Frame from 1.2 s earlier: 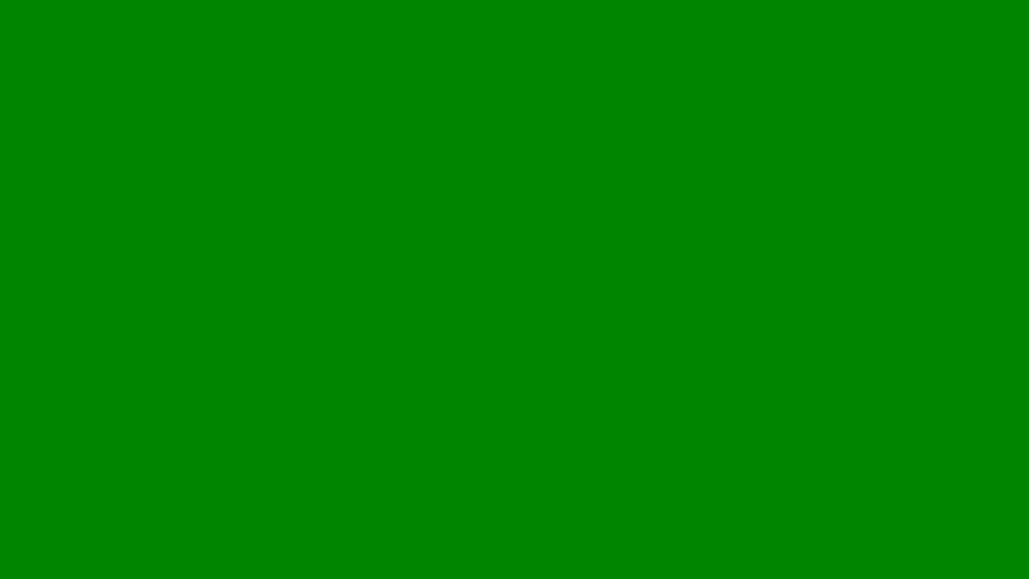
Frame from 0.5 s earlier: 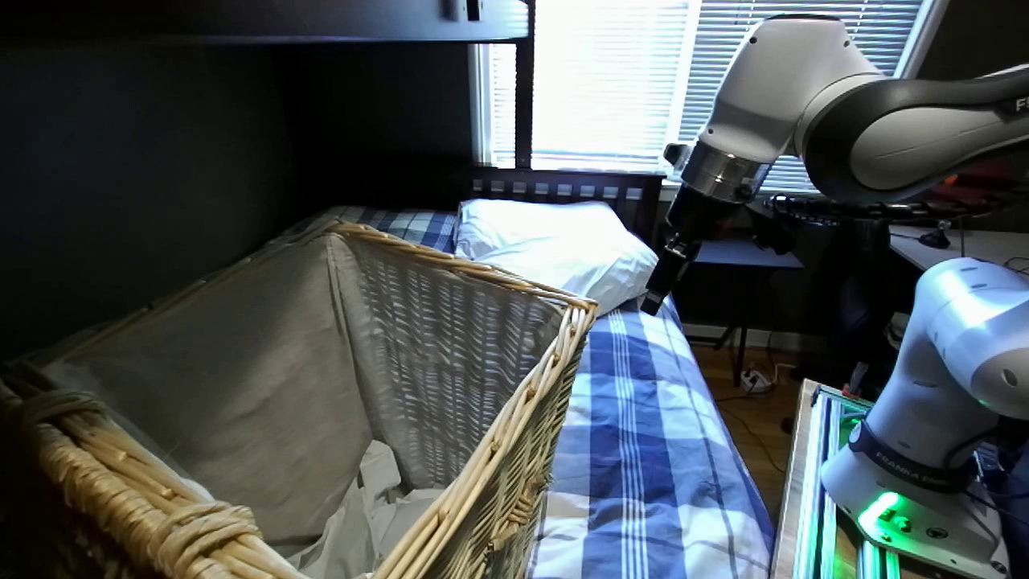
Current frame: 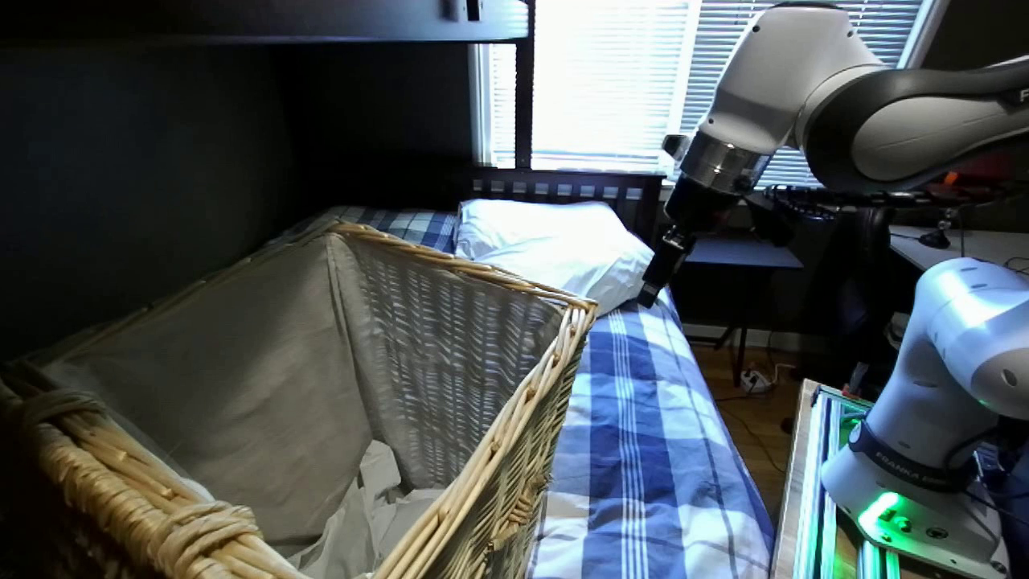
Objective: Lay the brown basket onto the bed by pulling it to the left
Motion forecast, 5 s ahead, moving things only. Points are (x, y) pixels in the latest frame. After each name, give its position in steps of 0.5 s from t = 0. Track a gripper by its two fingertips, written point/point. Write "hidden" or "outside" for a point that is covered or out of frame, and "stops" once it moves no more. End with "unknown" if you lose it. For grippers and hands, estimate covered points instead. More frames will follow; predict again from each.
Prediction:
brown wicker basket: (322, 434) (322, 434) (322, 434) (322, 434) (322, 434) (322, 434) (325, 433) (351, 427) (392, 415) (440, 390) (486, 374)
gripper: (659, 276)/(642, 300) (636, 221)/(617, 234) (597, 211)/(572, 217) (552, 236)/(509, 241) (545, 240)/(503, 251) (529, 265)/(488, 284) (535, 266)/(495, 285) (556, 259)/(519, 277) (590, 249)/(559, 267) (615, 248)/(589, 267) (631, 226)/(604, 239)

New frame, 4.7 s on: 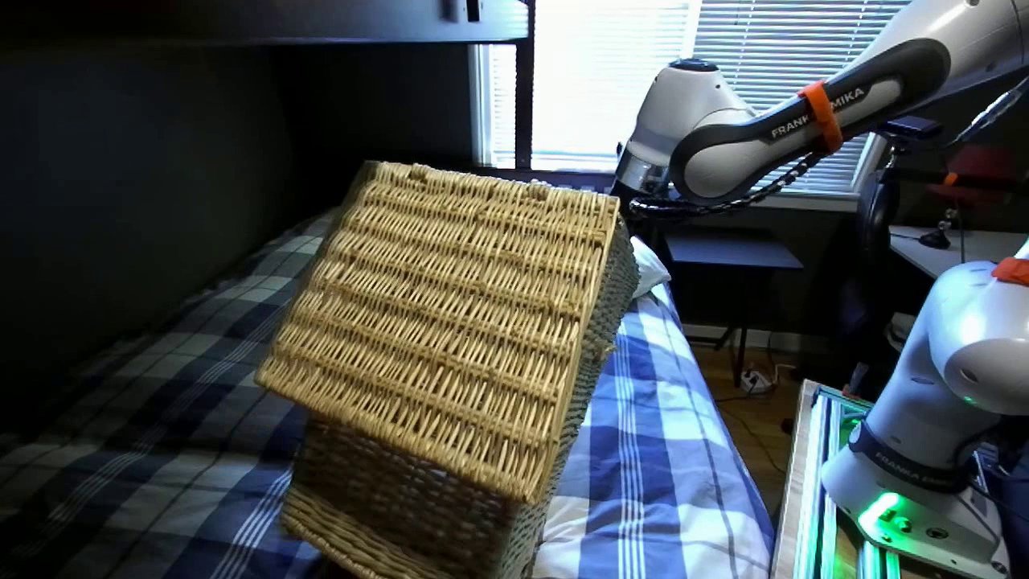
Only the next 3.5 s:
brown wicker basket: (457, 380) (500, 371) (513, 368) stops
gripper: (618, 249)/(592, 266) (656, 210)/(628, 221) (712, 215)/(683, 229) (683, 194)/(664, 206) (662, 202)/(651, 215) stops

